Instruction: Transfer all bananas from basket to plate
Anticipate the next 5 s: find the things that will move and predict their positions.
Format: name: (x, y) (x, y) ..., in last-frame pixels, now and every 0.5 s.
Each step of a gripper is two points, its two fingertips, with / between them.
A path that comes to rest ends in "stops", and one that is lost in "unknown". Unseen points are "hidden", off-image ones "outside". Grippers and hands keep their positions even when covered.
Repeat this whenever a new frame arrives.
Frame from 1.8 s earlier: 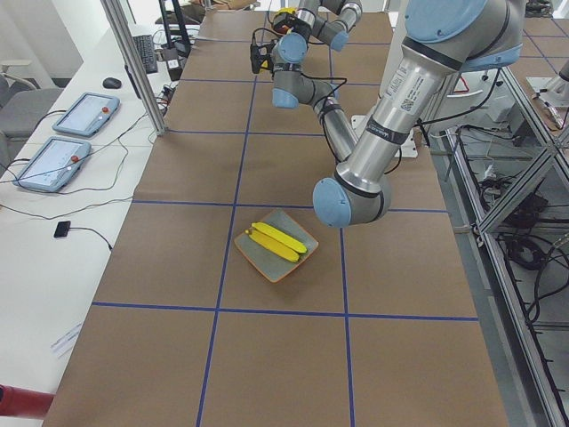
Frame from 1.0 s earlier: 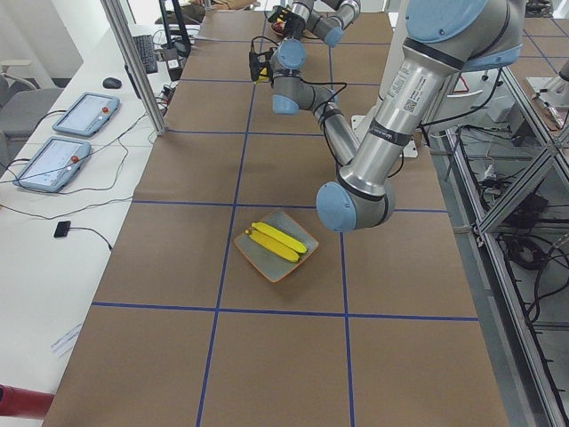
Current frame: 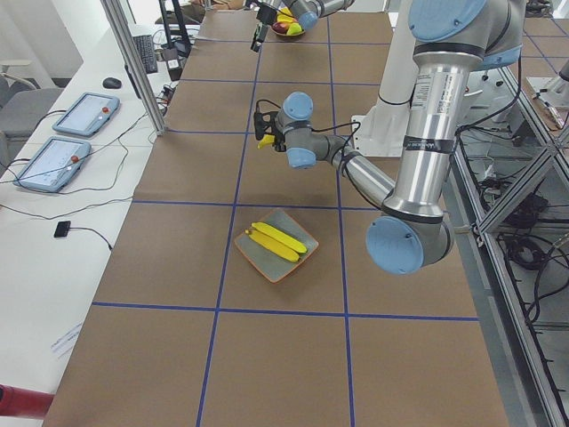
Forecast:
yellow banana: (270, 141) (277, 170) (283, 200) (290, 230) stops
robot's left gripper: (275, 145)/(274, 135) (280, 186)/(280, 176) (281, 216)/(282, 206) (275, 227)/(275, 217) (272, 226)/(272, 211) (272, 210)/(275, 191) (276, 193)/(280, 173) (276, 188)/(280, 168) (275, 186)/(280, 166) stops
robot's right gripper: (257, 53)/(254, 51) (253, 42)/(249, 38) (253, 37)/(249, 33) (254, 37)/(250, 33) (254, 37)/(250, 32) (254, 29)/(250, 24) (261, 18)/(255, 11) (272, 8)/(267, 0) (277, 6)/outside (280, 8)/outside (283, 9)/(282, 1)

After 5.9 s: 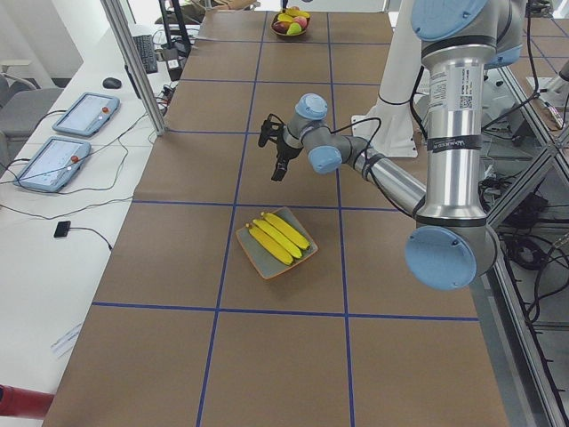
curved yellow banana: (297, 13) (298, 13) (299, 12) (298, 12) (295, 11) (291, 9) (286, 6) (283, 6) stops
robot's right gripper: (284, 11)/(284, 3) (285, 12)/(286, 6) (286, 14)/(287, 8) (286, 14)/(287, 9) (282, 12)/(283, 7) (279, 9)/(279, 5) (276, 3)/outside outside stops

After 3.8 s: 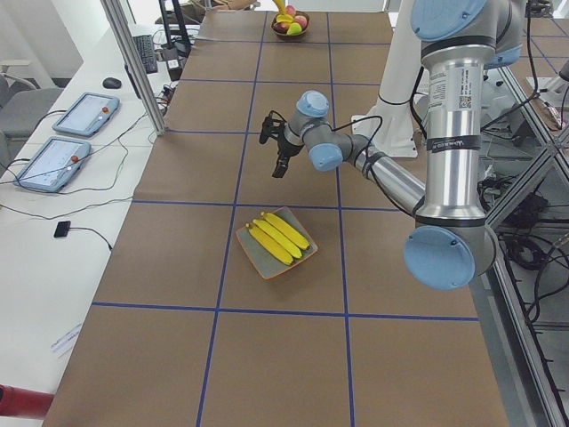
curved yellow banana: (281, 5) (280, 5) (279, 5) (280, 4) (280, 3) (278, 3) (270, 3) (261, 3) (253, 5) (246, 11) (241, 18)
robot's right gripper: outside outside outside outside outside outside outside outside outside outside (237, 8)/(238, 7)

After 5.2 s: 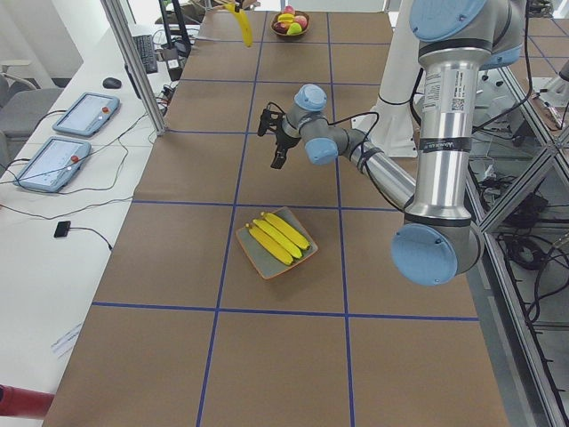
curved yellow banana: (243, 23) (250, 33) (257, 43) (265, 50) (273, 50) (282, 49) (288, 51) (290, 51) stops
robot's left gripper: (273, 167)/(278, 146) (268, 127)/(273, 105) (276, 97)/(285, 75) (285, 81)/(297, 60) (286, 76)/(300, 56) (285, 74)/(299, 54) (289, 73)/(304, 53) (293, 72)/(308, 53) (297, 71)/(312, 52) (303, 69)/(318, 50) (305, 64)/(319, 46)
robot's right gripper: (238, 13)/(240, 12) (244, 27)/(245, 26) (254, 36)/(254, 36) (263, 42)/(262, 43) (275, 44)/(272, 45) (287, 48)/(284, 49) (294, 50)/(291, 52) stops

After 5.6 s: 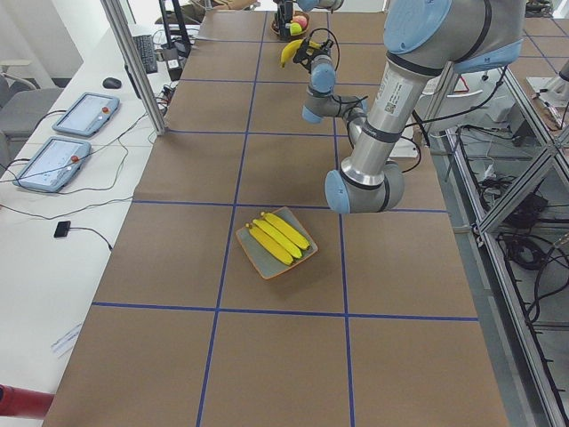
curved yellow banana: (295, 48) (296, 56) (293, 67) (280, 87) (270, 109) (267, 144) (264, 180) (261, 202) (257, 205) (261, 209) (268, 213)
robot's left gripper: (317, 55)/(322, 46) (319, 58)/(324, 50) (314, 75)/(318, 66) (295, 96)/(299, 87) (287, 119)/(291, 110) (284, 169)/(290, 160) (279, 215)/(287, 209) (259, 240)/(270, 239) (248, 238)/(259, 242) (251, 235)/(262, 239) (260, 239)/(271, 244)
robot's right gripper: (289, 38)/(285, 42) (277, 10)/(271, 18) (256, 7)/(256, 11) (240, 14)/(242, 12) (252, 13)/(250, 7) (265, 10)/(261, 2) (272, 8)/(266, 1) stops

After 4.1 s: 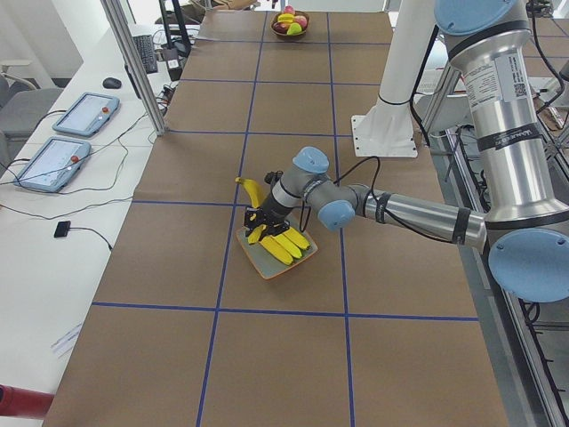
curved yellow banana: (256, 206) (263, 209) (269, 213) (274, 218) (277, 224) (279, 229) stops
robot's left gripper: (247, 236)/(258, 240) (252, 236)/(263, 241) (262, 239)/(272, 244) (264, 239)/(276, 244) (263, 235)/(280, 244) (266, 231)/(289, 237) (260, 241)/(284, 233) (261, 261)/(277, 239) (264, 282)/(270, 253) (269, 296)/(273, 266) (281, 313)/(281, 281)

